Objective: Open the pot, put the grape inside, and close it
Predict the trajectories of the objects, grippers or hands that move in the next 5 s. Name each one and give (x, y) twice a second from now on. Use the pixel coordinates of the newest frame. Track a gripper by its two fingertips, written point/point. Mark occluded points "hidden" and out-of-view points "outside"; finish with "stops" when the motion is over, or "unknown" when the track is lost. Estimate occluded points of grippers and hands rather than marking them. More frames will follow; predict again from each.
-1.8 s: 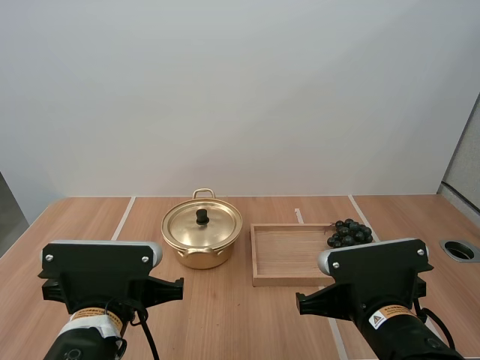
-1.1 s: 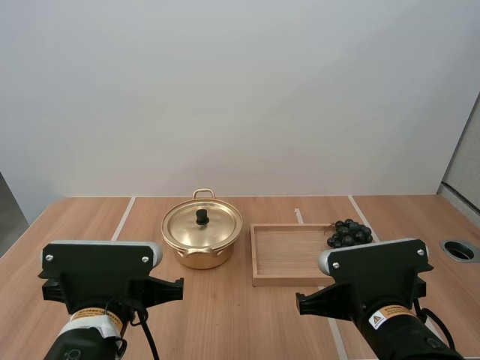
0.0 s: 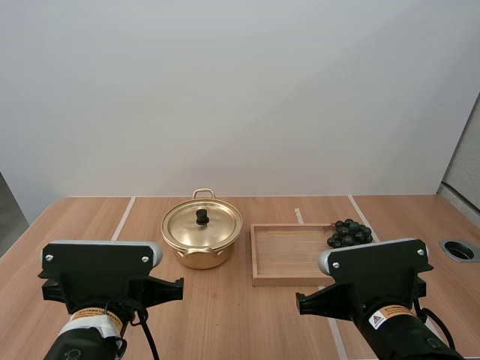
robot's left gripper: (134, 256)/(134, 256) (134, 256)/(134, 256) (128, 216)/(128, 216) (117, 140)/(117, 140) (123, 129)/(123, 129) (100, 121)/(150, 137) (126, 141)/(172, 159) (172, 162)/(207, 174) (190, 179)/(220, 190) (192, 201)/(221, 211) (188, 208)/(215, 218)
robot's right gripper: (337, 268)/(337, 268) (337, 268)/(337, 268) (344, 224)/(344, 224) (335, 165)/(335, 165) (331, 166)/(331, 166) (312, 168)/(354, 160) (314, 172)/(358, 161) (327, 175)/(371, 163) (325, 167)/(364, 155) (322, 181)/(358, 170) (322, 180)/(358, 169)

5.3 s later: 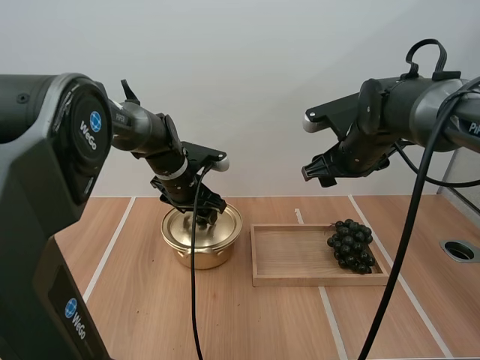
gold pot lid with black knob: (202, 223) (199, 221) (192, 106) (187, 37) hidden hidden hidden hidden hidden hidden hidden
bunch of dark grapes: (351, 245) (351, 245) (351, 245) (351, 245) (351, 246) (350, 246) (346, 243) (329, 227) (305, 141) (236, 138) (190, 174)
robot's left gripper: (188, 210)/(215, 220) (198, 210)/(207, 214) (196, 138)/(207, 142) outside outside outside outside outside outside outside outside
robot's right gripper: (322, 180)/(358, 169) (323, 180)/(359, 169) (364, 195)/(402, 183) (344, 218)/(378, 211) (339, 241)/(372, 236) (335, 254)/(368, 251) (337, 255)/(356, 254) (325, 225)/(341, 224) (309, 134)/(324, 135) (221, 146)/(234, 147) (190, 180)/(203, 176)

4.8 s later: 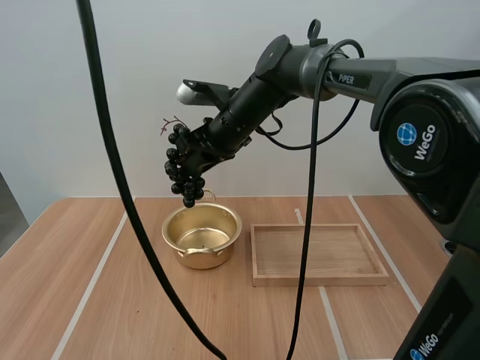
gold pot lid with black knob: hidden hidden hidden hidden hidden hidden hidden hidden hidden (173, 47) (183, 130)
bunch of dark grapes: (185, 164) (197, 190) (205, 213) (204, 228) (199, 230) (194, 232) stops
robot's left gripper: outside outside outside outside outside outside outside outside outside outside (181, 123)/(194, 127)
robot's right gripper: (185, 170)/(199, 167) (195, 196)/(207, 192) (204, 218)/(215, 214) (206, 238)/(216, 235) (203, 244)/(213, 240) (198, 247)/(220, 239) (195, 227)/(219, 217) (193, 148)/(221, 136) (286, 109)/(290, 108) (329, 96)/(329, 96) (321, 93)/(321, 93)

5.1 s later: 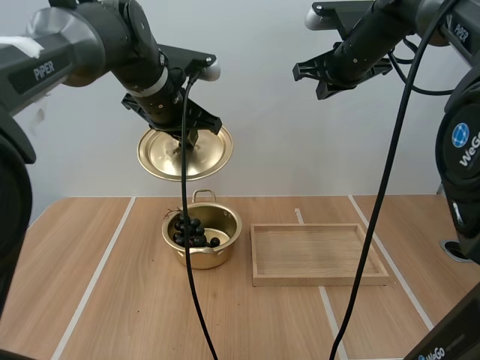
gold pot lid with black knob: (185, 151) (195, 181) (197, 197) (197, 212) (199, 219) (201, 221) stops
robot's left gripper: (183, 137)/(196, 141) (194, 170)/(205, 173) (195, 189)/(206, 192) (195, 201)/(206, 203) (199, 207)/(210, 209) (199, 210)/(210, 212) (199, 215)/(210, 217) (188, 213)/(216, 220) (186, 195)/(215, 204) (179, 91)/(207, 101) (176, 44)/(176, 44)
robot's right gripper: (321, 93)/(321, 93) (320, 93)/(320, 93) (318, 93)/(319, 93) (318, 93)/(319, 93) (317, 92)/(317, 92) (317, 92)/(317, 92) (317, 92)/(317, 92) (316, 92)/(317, 92) (316, 92)/(316, 92) (315, 92)/(315, 92) (307, 90)/(307, 90)

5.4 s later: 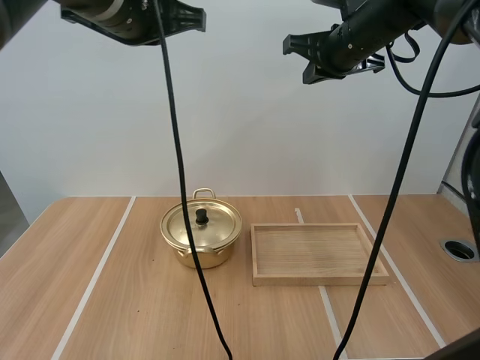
robot's left gripper: (156, 33)/(156, 33) (137, 89)/(137, 89) (129, 164)/(129, 164) (110, 192)/(110, 192) (127, 223)/(127, 223) (118, 228)/(118, 228) (130, 257)/(130, 257) stops
robot's right gripper: (308, 73)/(308, 73) (332, 118)/(333, 118) (337, 157)/(338, 157) (341, 183)/(341, 183) (338, 189)/(339, 189) (330, 210)/(330, 210) (330, 214)/(331, 214) (334, 220)/(334, 220) (338, 247)/(338, 247) (336, 242)/(336, 242) (349, 259)/(349, 259)

